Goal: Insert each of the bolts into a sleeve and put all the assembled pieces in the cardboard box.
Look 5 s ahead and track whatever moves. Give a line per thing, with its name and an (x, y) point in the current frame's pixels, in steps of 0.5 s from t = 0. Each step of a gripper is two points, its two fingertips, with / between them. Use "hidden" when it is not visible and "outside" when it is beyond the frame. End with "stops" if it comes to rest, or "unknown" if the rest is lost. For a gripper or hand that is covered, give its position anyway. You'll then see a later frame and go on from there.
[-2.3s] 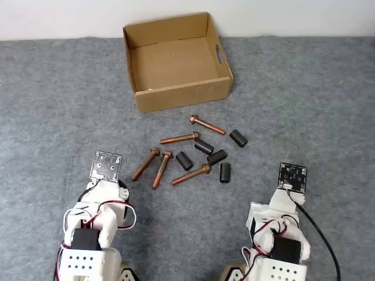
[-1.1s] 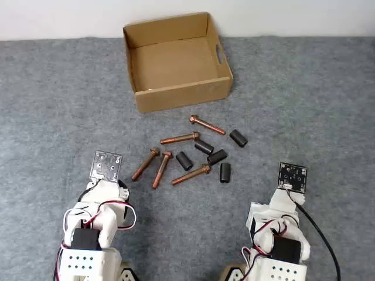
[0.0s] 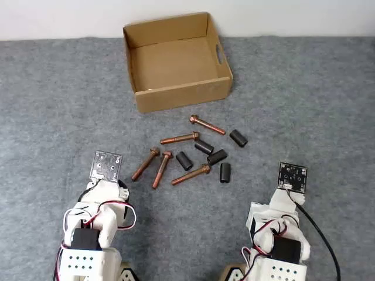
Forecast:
black sleeve: (238, 138) (238, 138) (238, 138) (238, 138) (238, 138) hidden hidden (240, 140) (251, 138) hidden hidden
left gripper: (111, 185)/(118, 185) (111, 185)/(118, 185) (111, 185)/(118, 185) (111, 185)/(118, 185) (111, 185)/(118, 185) (111, 185)/(118, 185) (111, 185)/(118, 185) (111, 185)/(118, 185) (111, 185)/(118, 185) (107, 177)/(114, 177) (97, 168)/(106, 169)
right gripper: (263, 208)/(271, 209) (268, 186)/(276, 186) (272, 158)/(281, 158) (254, 141)/(266, 136) (235, 142)/(249, 133) (232, 141)/(245, 133) (233, 141)/(243, 134) (234, 143)/(245, 136) (248, 147)/(261, 143) (263, 174)/(276, 174) (269, 185)/(283, 186)

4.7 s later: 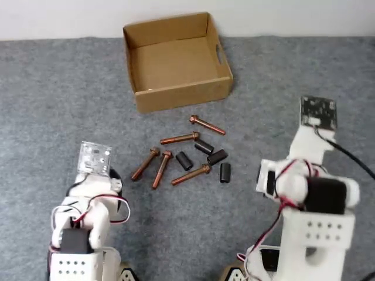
black sleeve: hidden hidden hidden hidden hidden hidden (285, 187) (285, 181) (250, 164) (213, 165) (179, 171)
copper bolt: (146, 163) (146, 163) (146, 163) (146, 163) (146, 163) (142, 156) (130, 153) hidden (118, 146) (123, 150) (129, 155)
left gripper: (104, 172)/(111, 172) (93, 165)/(102, 166) (114, 155)/(128, 164) (134, 158)/(149, 169) (144, 156)/(154, 164) (140, 151)/(148, 157) (130, 145)/(138, 151) (116, 150)/(125, 154) (110, 142)/(124, 142) (110, 144)/(125, 142) (110, 149)/(127, 146)
right gripper: (270, 183)/(283, 184) (269, 186)/(283, 188) (270, 186)/(284, 188) (269, 186)/(284, 188) (269, 186)/(284, 188) (269, 186)/(284, 188) (272, 184)/(289, 188) (274, 178)/(292, 180) (240, 162)/(256, 162) (203, 164)/(217, 158) (167, 170)/(179, 160)

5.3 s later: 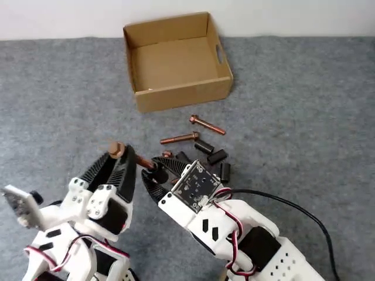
black sleeve: (159, 174) (159, 175) (160, 176) (160, 175) (164, 170) (215, 153) hidden hidden hidden hidden hidden
copper bolt: (133, 158) (146, 166) (155, 173) (159, 175) (165, 170) (215, 151) (218, 103) (206, 60) (192, 64) hidden hidden
left gripper: (111, 152)/(128, 148) (128, 159)/(144, 157) (138, 164)/(155, 166) (136, 161)/(158, 166) (125, 161)/(146, 165) (88, 166)/(98, 165) (90, 175)/(98, 174) (101, 184)/(108, 184) stops
right gripper: (146, 174)/(156, 160) (148, 176)/(156, 161) (148, 177)/(156, 163) (148, 175)/(157, 161) (153, 170)/(165, 156) (205, 151)/(221, 147) (209, 103)/(224, 101) (197, 61)/(212, 58) (185, 65)/(199, 62) (182, 73)/(196, 69) (184, 80)/(201, 75)

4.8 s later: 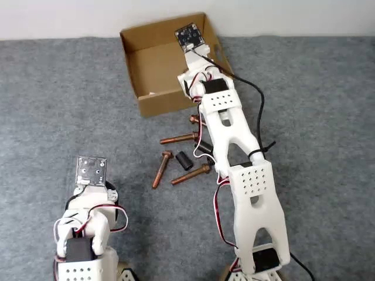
black sleeve: hidden hidden hidden (225, 173) (225, 173) (226, 173) (224, 172) (220, 168) hidden (259, 181) (260, 183)
left gripper: (101, 184)/(108, 184) (101, 184)/(108, 184) (101, 184)/(108, 184) (101, 184)/(108, 184) (101, 184)/(108, 184) (101, 184)/(108, 184) (101, 184)/(108, 184) (101, 183)/(108, 183) (103, 181)/(110, 182) (110, 177)/(118, 179) (128, 169)/(139, 173)
right gripper: (183, 80)/(198, 76) (187, 81)/(204, 74) (195, 90)/(213, 85) (203, 136)/(220, 132) (209, 164)/(225, 160) (216, 172)/(230, 169) (218, 173)/(231, 171) (218, 173)/(231, 172) (232, 178)/(246, 180) (249, 180)/(266, 186) (251, 182)/(267, 188)

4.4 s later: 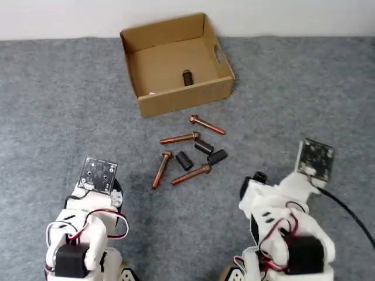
black sleeve: (259, 180) (260, 183) (261, 185) (262, 186) (262, 186) (262, 186) (262, 186) (230, 191) (198, 197) (181, 193) (176, 190)
copper bolt: (162, 169) (162, 169) (162, 169) (162, 169) (162, 169) (161, 169) (155, 157) (143, 152) (131, 147) (144, 160) (155, 167)
left gripper: (106, 179)/(114, 180) (125, 171)/(135, 174) (143, 163)/(156, 169) (153, 159)/(166, 166) (158, 159)/(171, 164) (160, 160)/(168, 164) (153, 148)/(162, 150) (135, 145)/(148, 145) (118, 142)/(133, 141) (129, 154)/(146, 153) (141, 161)/(157, 161)
right gripper: (249, 180)/(265, 186) (250, 182)/(267, 188) (252, 184)/(268, 190) (253, 185)/(269, 191) (253, 185)/(269, 191) (253, 185)/(269, 191) (253, 185)/(269, 191) (221, 193)/(237, 192) (190, 201)/(205, 193) (173, 198)/(187, 187) (168, 196)/(181, 183)

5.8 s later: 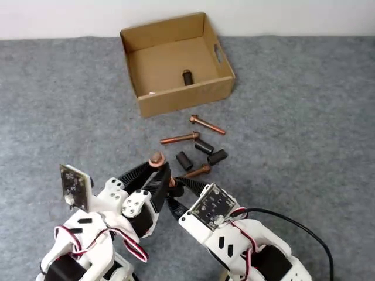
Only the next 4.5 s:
black sleeve: (176, 188) (175, 190) (176, 189) (203, 176) (223, 152) (207, 87) hidden hidden (170, 90) (160, 98)
copper bolt: (163, 169) (170, 182) (175, 187) (203, 174) (223, 149) (207, 85) (189, 58) (184, 72) (171, 85) (156, 95)
left gripper: (150, 164)/(166, 164) (156, 180)/(171, 187) (152, 184)/(174, 197) (128, 176)/(144, 181) (105, 180)/(113, 179) (102, 184)/(110, 184) stops
right gripper: (168, 196)/(180, 180) (169, 198)/(180, 181) (171, 197)/(182, 180) (196, 182)/(210, 172) (214, 154)/(231, 152) (199, 89)/(214, 86) (182, 61)/(196, 58) (178, 75)/(191, 71) (175, 84)/(192, 78) (177, 91)/(196, 85)

